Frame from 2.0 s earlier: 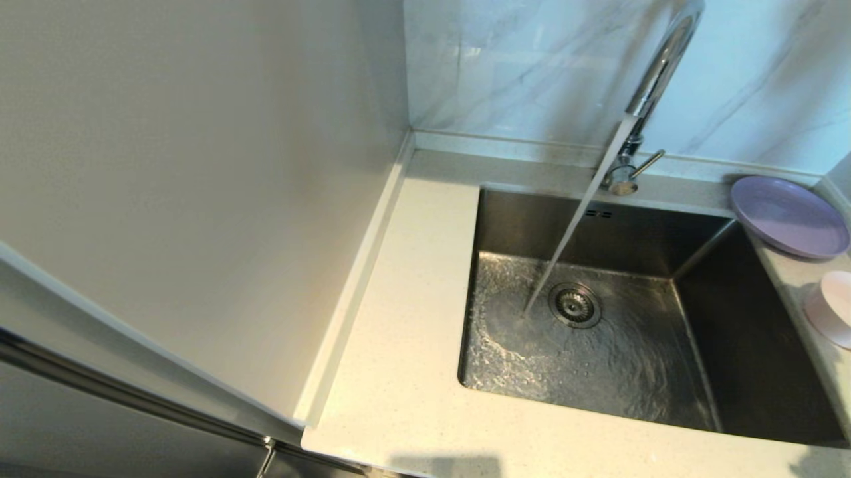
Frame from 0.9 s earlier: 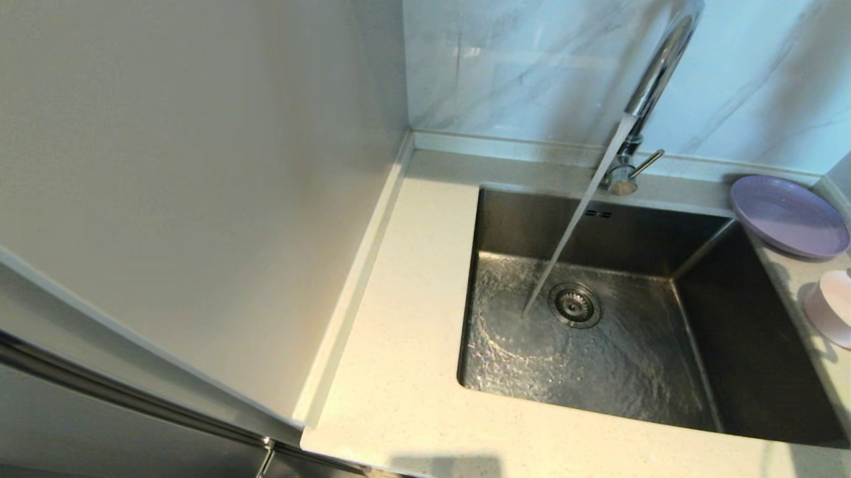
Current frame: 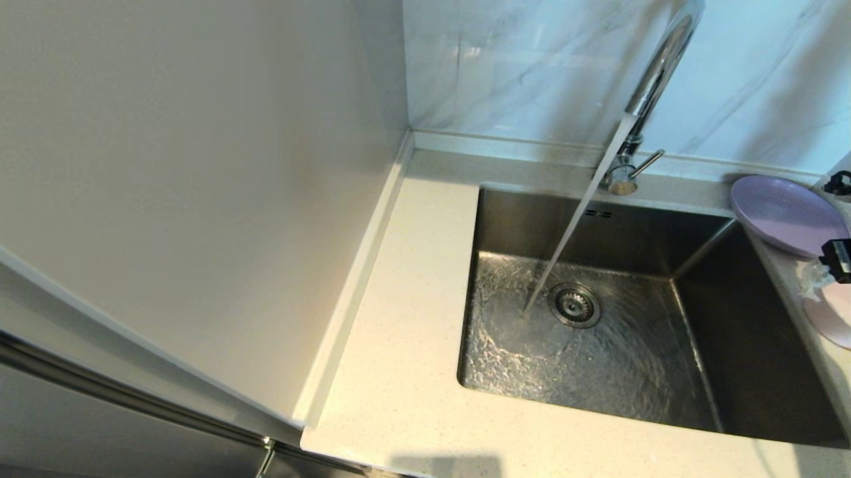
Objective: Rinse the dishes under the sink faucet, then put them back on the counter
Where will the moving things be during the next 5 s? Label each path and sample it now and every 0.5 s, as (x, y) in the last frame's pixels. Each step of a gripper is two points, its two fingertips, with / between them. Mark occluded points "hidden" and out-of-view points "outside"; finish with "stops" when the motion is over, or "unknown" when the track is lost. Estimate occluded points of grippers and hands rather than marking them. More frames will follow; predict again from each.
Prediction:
pink bowl: (838, 309) (838, 309) (838, 309) (839, 308) (842, 306) (845, 305) (794, 309) (716, 317) (613, 277) (566, 240) (560, 214)
robot's right gripper: (807, 293)/outside (781, 301)/outside (773, 303)/(850, 301) (777, 302)/(847, 302) (806, 305)/(817, 305) (818, 300)/(820, 300) (820, 299)/(822, 298) (723, 343)/(723, 341) (607, 342)/(607, 339) (545, 273)/(546, 272) (533, 237)/(535, 236)

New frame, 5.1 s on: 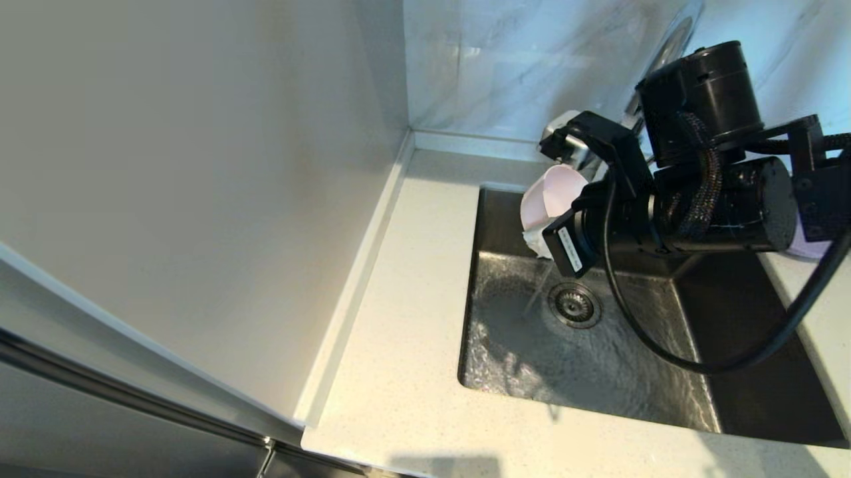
pink bowl: (558, 207) (567, 197) (585, 191) (625, 188) (671, 203) (704, 221) (693, 223) (683, 212) (652, 211) (622, 209) (611, 207)
robot's right gripper: (532, 236)/(534, 235) (534, 216)/(536, 216) (551, 209)/(553, 208) (590, 199)/(592, 198) (642, 228)/(644, 227) (667, 222)/(669, 222) (674, 194)/(675, 196) (686, 171)/(685, 173) (645, 173)/(645, 176) (617, 170)/(617, 172) (608, 169)/(608, 171)

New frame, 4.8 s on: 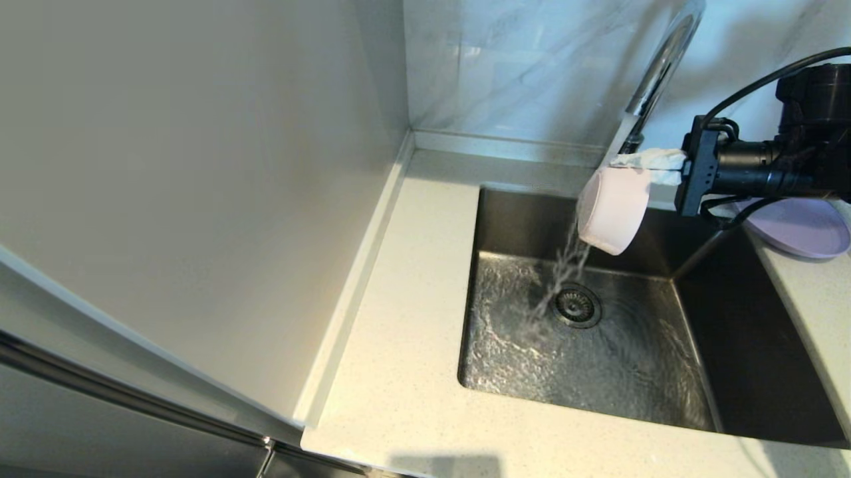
pink bowl: (613, 208) (608, 205) (619, 198) (690, 197) (767, 151) (831, 62) (835, 258) (848, 270) (847, 270) (844, 271) (840, 276)
robot's right gripper: (610, 169)/(610, 171) (607, 166)/(607, 168) (611, 163)/(611, 165) (682, 156)/(682, 158) (793, 125)/(792, 127) outside (798, 230)/(800, 231) (838, 291)/(840, 290) (827, 289)/(829, 288) (821, 292)/(823, 292) (815, 298)/(850, 287)

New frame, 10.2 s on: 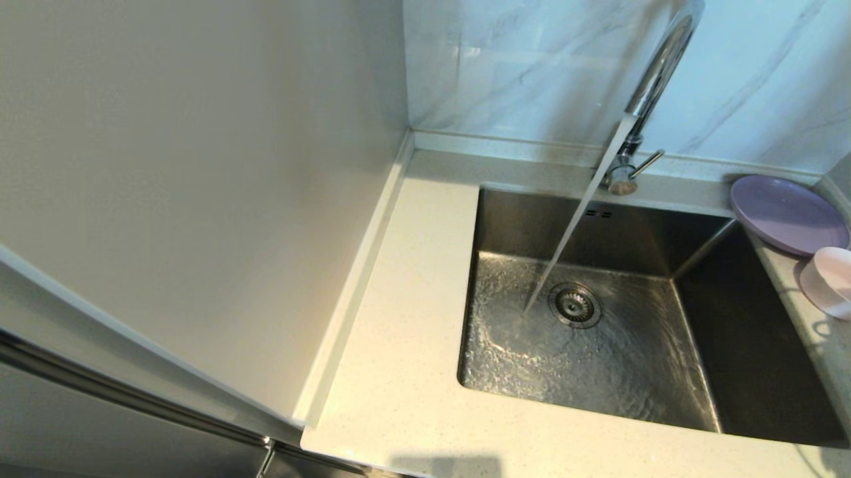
white bowl: hidden hidden hidden hidden (791, 339) (653, 280) (584, 245) (573, 229) (587, 218) (650, 215) (683, 238)
robot's right gripper: outside outside outside outside (782, 368)/(783, 368) (648, 319)/(648, 318) (564, 274)/(565, 273) (552, 259)/(553, 258) (563, 246)/(564, 245) (632, 243)/(633, 242) (664, 252)/(665, 252)

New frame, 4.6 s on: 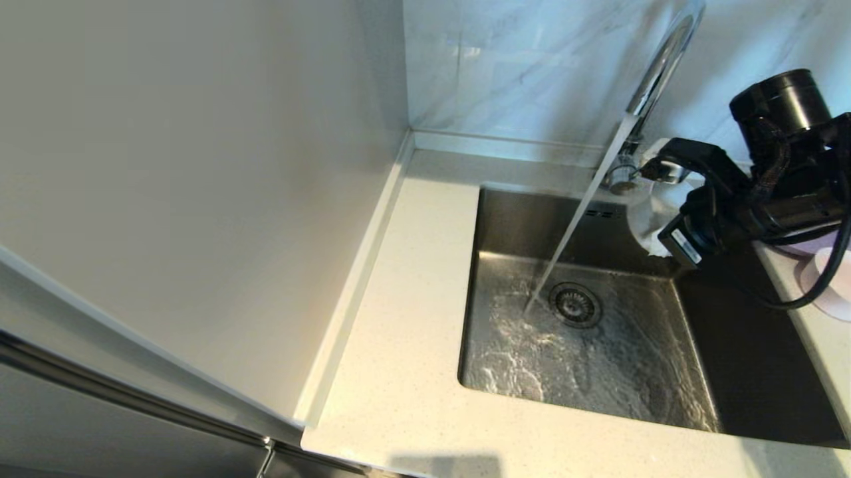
white bowl: (666, 215) (687, 244) (686, 252) (682, 260) (672, 259) (653, 238) (636, 224) (620, 212) (603, 199) (637, 201) (709, 175)
robot's right gripper: (647, 244)/(648, 243) (664, 255)/(666, 254) (681, 281)/(682, 282) (678, 212)/(678, 214) (666, 218)/(666, 220) (656, 197)/(656, 199) (641, 201)/(641, 202) (625, 185)/(625, 187) (606, 167)/(606, 168) (640, 174)/(640, 175) (706, 157)/(706, 159)

